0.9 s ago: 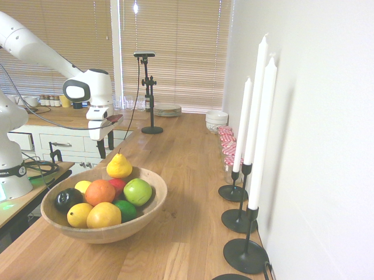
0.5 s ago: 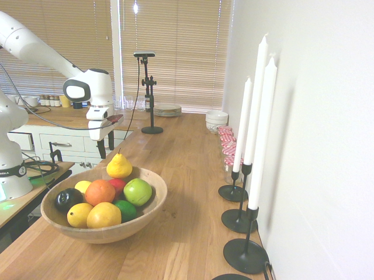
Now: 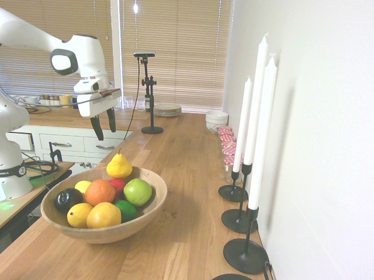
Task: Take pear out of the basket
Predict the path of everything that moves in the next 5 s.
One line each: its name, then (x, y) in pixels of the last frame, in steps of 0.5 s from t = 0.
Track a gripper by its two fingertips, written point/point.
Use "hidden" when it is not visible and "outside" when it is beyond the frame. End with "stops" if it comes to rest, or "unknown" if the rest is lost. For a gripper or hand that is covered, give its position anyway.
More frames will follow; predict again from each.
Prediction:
yellow pear: (119, 167) (119, 167) (119, 167) (120, 169) (121, 169) (120, 169) (118, 169) (118, 134) (129, 133) (143, 142) (140, 166)
robot gripper with black fingers: (101, 140)/(113, 132) (91, 132)/(110, 124) (93, 153)/(113, 143) (100, 169)/(120, 157) (108, 178)/(127, 164) (110, 181)/(128, 167) (111, 179)/(127, 168) (113, 143)/(127, 133) (126, 140)/(136, 132) (142, 148)/(147, 142) (138, 172)/(145, 164)

